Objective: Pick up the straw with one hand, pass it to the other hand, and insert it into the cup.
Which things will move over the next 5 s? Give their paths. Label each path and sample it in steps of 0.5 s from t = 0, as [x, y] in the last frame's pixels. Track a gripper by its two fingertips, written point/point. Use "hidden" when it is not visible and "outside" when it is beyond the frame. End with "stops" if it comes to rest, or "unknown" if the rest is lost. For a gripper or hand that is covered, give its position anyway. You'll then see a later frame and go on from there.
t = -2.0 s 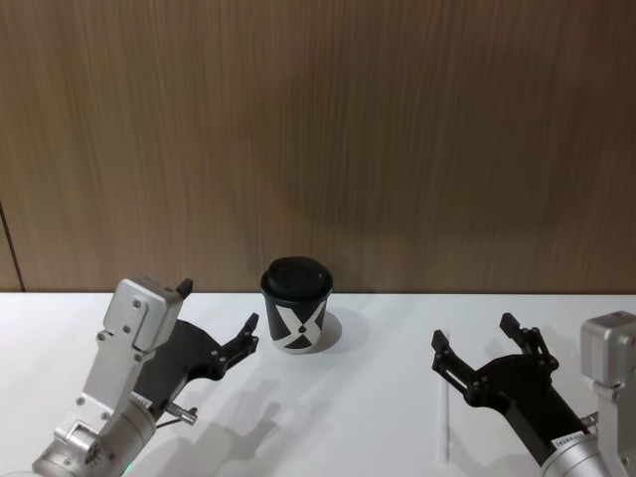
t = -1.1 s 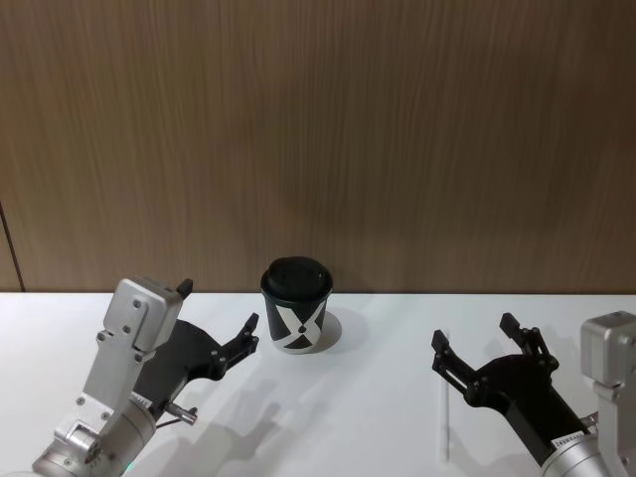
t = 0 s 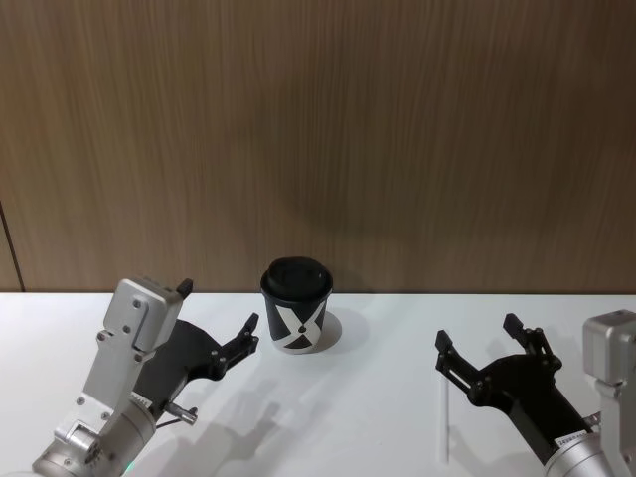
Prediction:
robot's right gripper: [445, 335]/[511, 317] [446, 341]/[508, 322] [428, 346]/[486, 322] [424, 349]/[480, 330] [421, 350]/[477, 336] [416, 357]/[471, 343] [418, 361]/[473, 349] [419, 365]/[474, 354] [419, 367]/[474, 357] stops

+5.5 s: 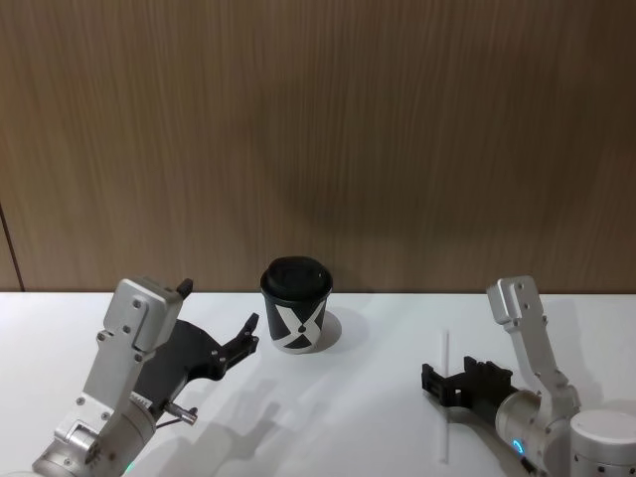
white straw: [445, 397] [452, 397] [461, 394] [463, 391] [468, 351] [473, 301] [478, 252] [483, 199] [483, 144] [462, 145] [453, 156]
robot's right gripper: [428, 371]/[467, 364] [442, 371]/[455, 368] [449, 371]/[451, 370] [451, 360]/[453, 359] [458, 324]/[460, 324] [464, 284]/[466, 284] [472, 235]/[474, 234] [488, 167]/[490, 167] [492, 113]/[494, 112] [468, 122]/[469, 121] [458, 131]/[460, 130]

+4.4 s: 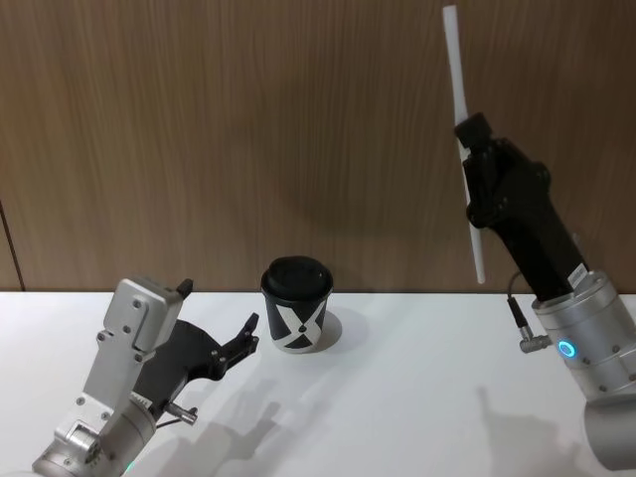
white straw: [464, 143] [453, 155] [450, 158] stops
robot's left gripper: [190, 282]/[253, 316] [190, 282]/[253, 316] [190, 282]/[253, 316] [206, 261]/[269, 298] [237, 211]/[299, 249] [257, 169]/[318, 203] [281, 141]/[341, 170] [316, 117]/[376, 140] [346, 105]/[405, 120] [383, 93]/[442, 107] [407, 77]/[469, 91]
robot's right gripper: [471, 118]/[473, 118] [459, 130]/[461, 129] [456, 134]/[458, 133] stops

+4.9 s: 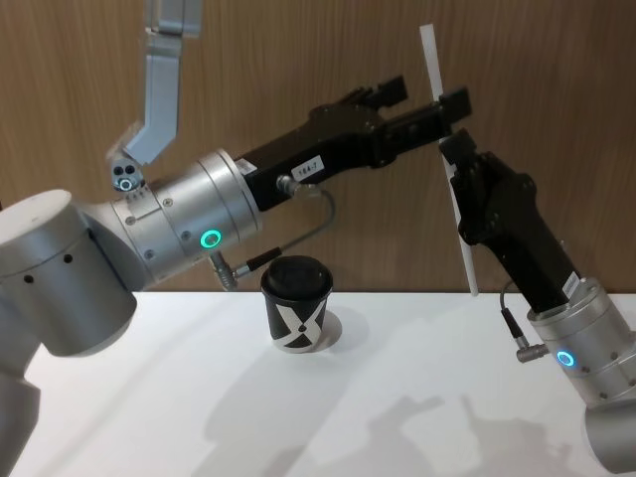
white straw: [449, 159] [449, 159] [449, 159] [449, 159] [448, 157] [447, 155] [447, 155] [427, 153] [384, 133] [358, 137] [337, 149]
robot's left gripper: [404, 80]/[466, 94] [413, 73]/[477, 86] [424, 77]/[489, 89] [439, 79]/[481, 87] [450, 84]/[460, 86] [452, 86]/[455, 87] [452, 86]/[454, 87] [433, 88]/[436, 89] [392, 74]/[395, 75] [357, 61]/[360, 63] [349, 95]/[351, 96]
robot's right gripper: [456, 135]/[457, 134] [456, 135]/[457, 134] [456, 135]/[457, 134] [456, 135]/[457, 134] [456, 135]/[457, 134] [455, 135]/[457, 133] [443, 135]/[462, 122] [432, 142]/[472, 117] stops

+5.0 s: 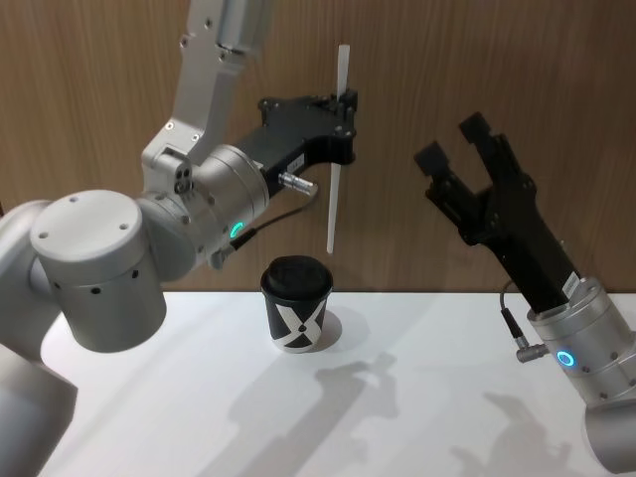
white straw: [337, 149] [338, 171] [321, 177] [318, 177] [316, 179] [320, 187] [324, 195] [326, 199] [324, 233] [322, 263] [322, 266]
robot's left gripper: [349, 95]/[351, 96] [347, 118]/[350, 119] [329, 126]/[332, 127] [320, 126]/[323, 127] [327, 127]/[330, 128] [331, 139]/[334, 139] [335, 146]/[338, 147] [337, 150]/[339, 151] [334, 150]/[342, 153] [322, 144]/[356, 157] [306, 141]/[366, 164]

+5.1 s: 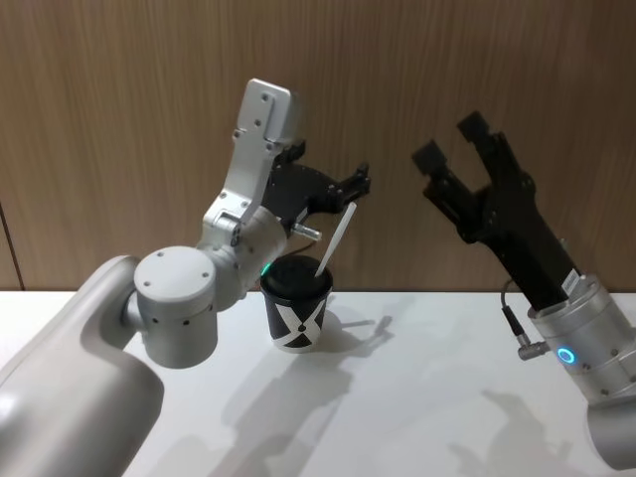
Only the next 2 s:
robot's left gripper: [302, 142]/[363, 165] [292, 144]/[353, 171] [291, 143]/[351, 174] [290, 159]/[349, 192] [283, 178]/[340, 210]
robot's right gripper: [427, 144]/[472, 115] [399, 157]/[448, 125] [386, 190]/[432, 155] [381, 208]/[425, 173] [379, 214]/[422, 179]

